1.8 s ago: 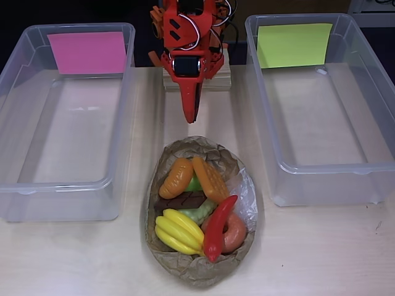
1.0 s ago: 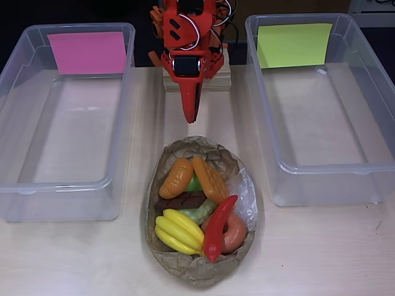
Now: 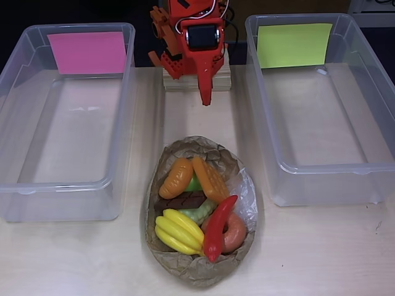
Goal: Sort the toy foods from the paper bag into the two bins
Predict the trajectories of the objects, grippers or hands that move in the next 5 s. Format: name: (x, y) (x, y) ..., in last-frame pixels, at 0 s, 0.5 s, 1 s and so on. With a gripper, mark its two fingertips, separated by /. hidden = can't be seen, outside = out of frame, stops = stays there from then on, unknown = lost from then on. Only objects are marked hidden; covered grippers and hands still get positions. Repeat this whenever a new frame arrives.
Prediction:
orange toy waffle: (210, 181) (210, 181) (210, 181) (210, 181) (211, 181) (216, 182) (227, 171) (265, 114) (321, 78) (332, 96) (310, 117)
gripper: (205, 105)/(205, 105) (219, 142)/(220, 151) (218, 160)/(206, 173) (217, 179)/(203, 194) (216, 173)/(199, 186) (220, 176)/(214, 180) (224, 163)/(222, 165) (262, 96)/(261, 97) (331, 66)/(330, 67) (339, 77)/(336, 80) (330, 82)/(317, 96)

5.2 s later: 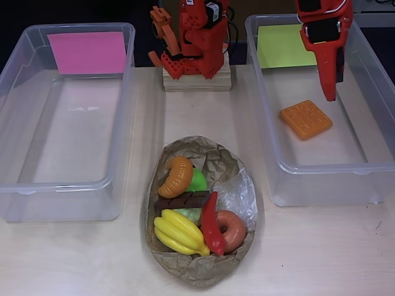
toy croissant: (177, 177) (177, 177) (177, 177) (175, 176) (178, 169) (193, 155) (285, 86) (336, 85) (309, 129) (292, 155) (291, 155)
red toy chili pepper: (211, 225) (211, 225) (211, 225) (210, 225) (212, 223) (214, 215) stops
green toy apple: (193, 181) (193, 181) (193, 181) (192, 181) (201, 183) (212, 176) stops
brown toy chocolate bar: (183, 201) (183, 201) (183, 201) (183, 200) (182, 201) (194, 192) stops
gripper: (339, 85)/(333, 100) (263, 118)/(250, 133) (211, 149)/(188, 166) (200, 170)/(175, 185) (190, 170)/(178, 177) (202, 157)/(193, 162) (291, 88)/(284, 94) (343, 86)/(336, 92) (353, 107)/(341, 120) (348, 101)/(337, 119) (299, 138)/(294, 143)

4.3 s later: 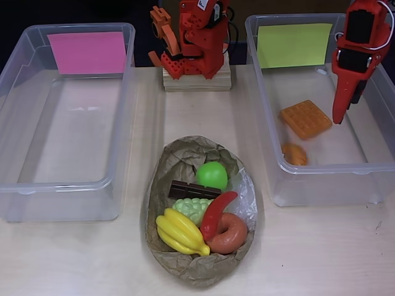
red toy chili pepper: (214, 215) (214, 215) (214, 215) (214, 215) (216, 216) (217, 217) (218, 217) (219, 219) (222, 210) (212, 179) (159, 124)
brown toy chocolate bar: (194, 192) (194, 192) (194, 192) (194, 192) (195, 195) (195, 198) (195, 200) (196, 202) (195, 201) stops
gripper: (354, 104)/(340, 122) (330, 108)/(324, 118) (271, 179)/(265, 182) (222, 187)/(213, 186) (225, 199)/(203, 195) (235, 205)/(210, 200) (233, 212)/(229, 211) (235, 216)/(218, 213) (229, 220)/(224, 219) (229, 178)/(225, 178) (192, 121)/(187, 122)

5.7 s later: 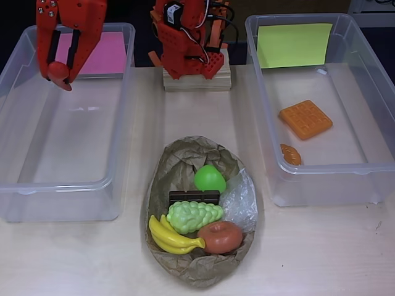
red toy chili pepper: (59, 75) (74, 131) (68, 134) (68, 134) (68, 134) (68, 134) (68, 134) (68, 134) (68, 134) (68, 134) (71, 122)
yellow toy banana bunch: (175, 236) (175, 236) (175, 236) (175, 236) (175, 236) (177, 236) (176, 217) (153, 150) (92, 82) (72, 68) (60, 85)
gripper: (64, 81)/(59, 80) (71, 86)/(41, 75) (79, 90)/(50, 81) (168, 174)/(144, 182) (188, 227)/(167, 244) (186, 238)/(179, 245) (184, 222)/(179, 228) (156, 152)/(149, 156) (95, 86)/(82, 83) (73, 71)/(63, 68) (78, 84)/(52, 74)

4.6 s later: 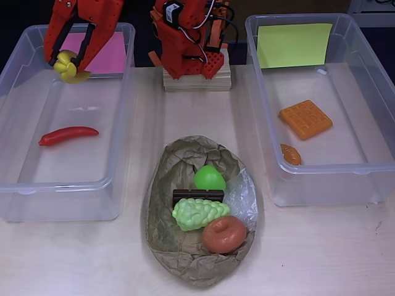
red toy chili pepper: (68, 134) (72, 120) (75, 105) (77, 94) stops
yellow toy banana bunch: (70, 67) (59, 88) (47, 110) (37, 128) stops
green toy apple: (210, 179) (210, 179) (210, 179) (210, 179) (212, 177) (212, 178) (211, 178) (211, 179) (210, 179) (208, 170) (206, 160)
gripper: (73, 73)/(59, 68) (81, 86)/(54, 77) (152, 129)/(128, 131) (206, 175)/(192, 185) (215, 188)/(205, 200) (212, 195)/(203, 207) (209, 159)/(195, 170) (220, 160)/(198, 168) (230, 171)/(199, 182) (226, 174)/(196, 184) (223, 165)/(203, 173)

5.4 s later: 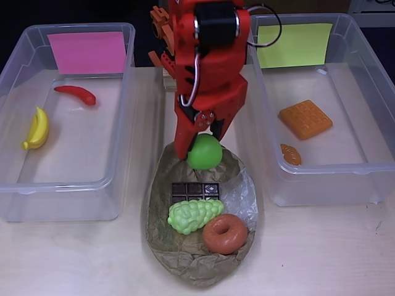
green toy apple: (204, 152) (96, 94) (74, 99) (73, 115) (70, 123) (66, 129) (61, 135) stops
pale green toy grapes: (194, 215) (194, 215) (194, 215) (194, 215) (194, 215) (194, 215) (194, 215) (194, 215) (194, 216) (191, 214) (187, 212)
gripper: (212, 145)/(191, 154) (111, 97)/(86, 97) (84, 97)/(65, 91) (89, 122)/(67, 114) (91, 123)/(59, 110) (49, 96)/(9, 83) (147, 103)/(118, 102) (219, 174)/(199, 191) (219, 206)/(209, 242) (201, 196)/(195, 231) (196, 202)/(191, 237)

